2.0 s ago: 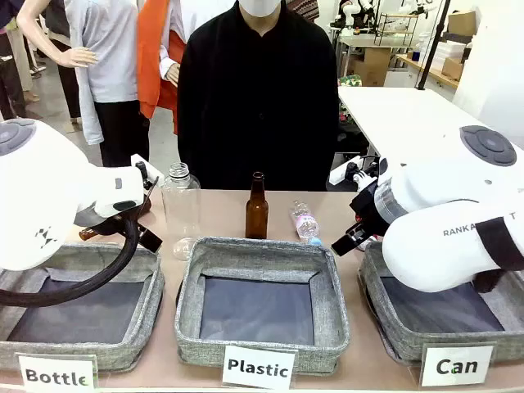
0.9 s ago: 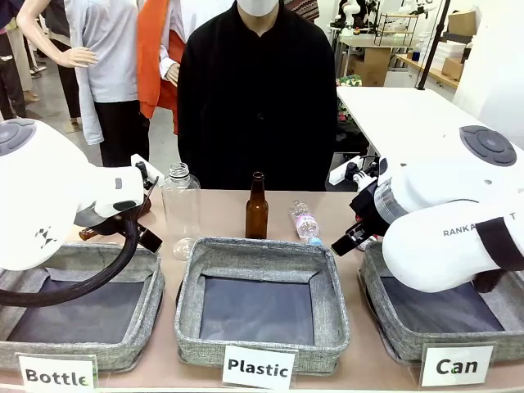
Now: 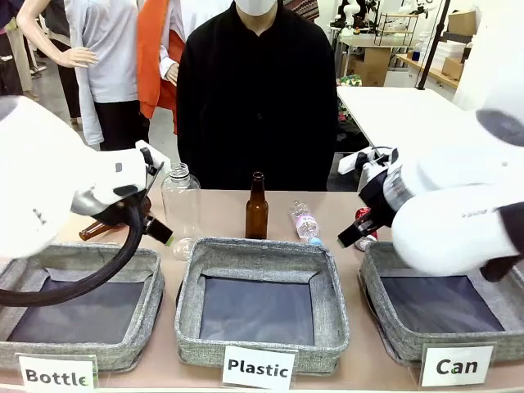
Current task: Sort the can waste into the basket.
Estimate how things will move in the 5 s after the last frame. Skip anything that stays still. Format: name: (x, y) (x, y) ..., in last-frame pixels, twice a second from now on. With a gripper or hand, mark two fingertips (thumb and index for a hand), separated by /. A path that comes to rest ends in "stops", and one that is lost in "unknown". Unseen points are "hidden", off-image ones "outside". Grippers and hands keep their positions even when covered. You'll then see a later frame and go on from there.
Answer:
large clear plastic bottle: (182, 212) (182, 212) (182, 212) (182, 212) (182, 212) (182, 212) (182, 212) (182, 212) (182, 212) (180, 193) (207, 225)
hand on the left: outside outside outside outside outside (212, 188)/(203, 195) (210, 193)/(193, 204) (207, 200)/(179, 214) (205, 206)/(166, 225) (205, 188)/(163, 206) (231, 222)/(195, 239)
robot's left gripper: (168, 244)/(139, 226) (122, 217)/(103, 209) outside outside outside/(7, 188) outside stops
robot's right gripper: (370, 226)/(341, 243) (420, 194)/(394, 186) (522, 170)/(521, 135) outside outside outside outside outside/(491, 167) (514, 177)/(469, 180) (513, 176)/(469, 182) (458, 181)/(423, 190)

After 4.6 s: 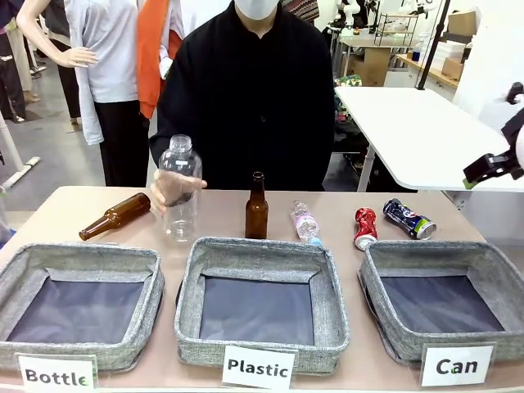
large clear plastic bottle: (180, 189) (214, 233) (247, 278) (260, 296) stops
black Pepsi can: (409, 219) (409, 219) (409, 219) (410, 219) (411, 219) (412, 219) (413, 218) (424, 205) (447, 198) (465, 225) (469, 251)
hand on the left: (206, 184)/(162, 202) (237, 231)/(203, 248) (269, 278)/(245, 293) outside outside outside outside outside outside outside outside
robot's right gripper: (506, 176)/(463, 183) (449, 183)/(416, 194) (427, 193)/(402, 206) (418, 202)/(395, 215) (415, 208)/(393, 219) (404, 217)/(403, 217) (407, 217)/(403, 220) (414, 212)/(404, 217) (449, 179)/(438, 184) (461, 226)/(464, 238) (471, 244)/(482, 258)

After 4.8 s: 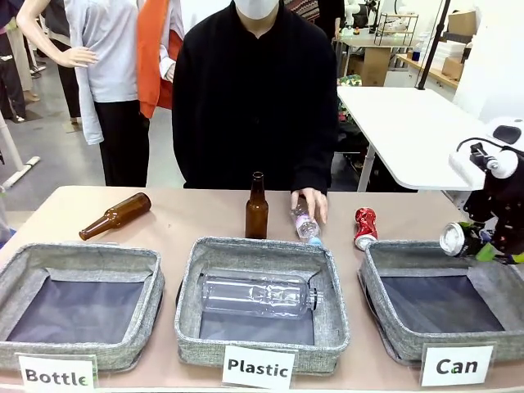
large clear plastic bottle: (260, 296) (260, 296) (260, 296) (260, 296) (260, 318) stops
small plastic bottle with blue cap: (306, 223) (293, 222) (279, 220) (255, 237) (261, 286) (267, 287) stops
black Pepsi can: (476, 242) (458, 265) (441, 289) (427, 300) (431, 304) stops
hand on the right: (293, 208)/(312, 218) (284, 208)/(300, 219) (275, 209)/(288, 221) (252, 227)/(262, 241) (256, 273)/(268, 282) (278, 226)/(285, 233) outside outside outside outside outside
robot's right gripper: (467, 242)/(478, 257) (468, 236)/(488, 260) (466, 228)/(492, 259) (466, 221)/(479, 245) (500, 207)/(506, 191) (509, 179)/(522, 134) (504, 185)/(517, 140) (507, 186)/(519, 141) (507, 186)/(519, 141) (507, 187)/(518, 142) (469, 188)/(453, 149)

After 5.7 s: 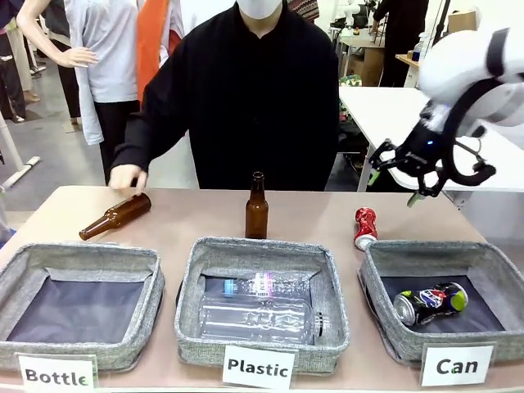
brown glass bottle: (118, 215) (118, 214) (104, 202) (88, 218) (102, 271) (113, 284) (124, 298) stops
crushed red can: (365, 228) (365, 228) (365, 228) (365, 228) (365, 228) (364, 228) (363, 228) (378, 212) (392, 195) (407, 179) (480, 200)
hand on the left: (138, 193)/(122, 195) (127, 214)/(103, 218) (119, 203)/(86, 209) (110, 211)/(73, 226) (132, 237)/(100, 259) (160, 198)/(143, 213) (187, 160)/(185, 168) outside outside outside outside
robot's left gripper: outside/(2, 191) outside/(1, 191) outside/(1, 191) outside outside outside outside outside outside stops
robot's right gripper: (407, 204)/(372, 184) (391, 216)/(356, 204) (381, 231)/(348, 219) (379, 235)/(347, 224) (379, 235)/(347, 224) (366, 235)/(359, 233) (365, 233)/(364, 233) (365, 232)/(365, 232) (368, 228)/(368, 228) (402, 189)/(402, 189) (468, 226)/(468, 226)

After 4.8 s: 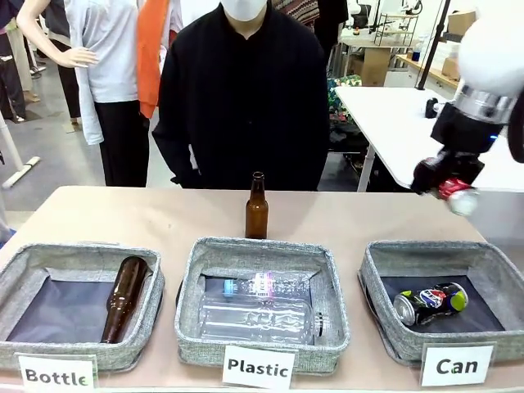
brown glass bottle: (257, 210) (257, 210) (257, 210) (215, 182) (97, 260) (88, 301) (94, 300) stops
crushed red can: (456, 194) (516, 210) (514, 209) (511, 215) (486, 296) (472, 309) stops
hand on the left: outside (245, 190)/(234, 206) (259, 208)/(255, 228) (211, 175)/(208, 194) (114, 255)/(75, 262) (109, 288)/(70, 299) (147, 203)/(134, 212) outside outside outside outside
robot's right gripper: (434, 207)/(434, 207) (519, 240)/(519, 240) (512, 232)/(512, 232) (493, 223)/outside (491, 221)/outside (489, 224)/outside (488, 226)/outside (494, 222)/(520, 227) (494, 195)/(493, 163) (447, 155)/(444, 108) (454, 164)/(448, 118)

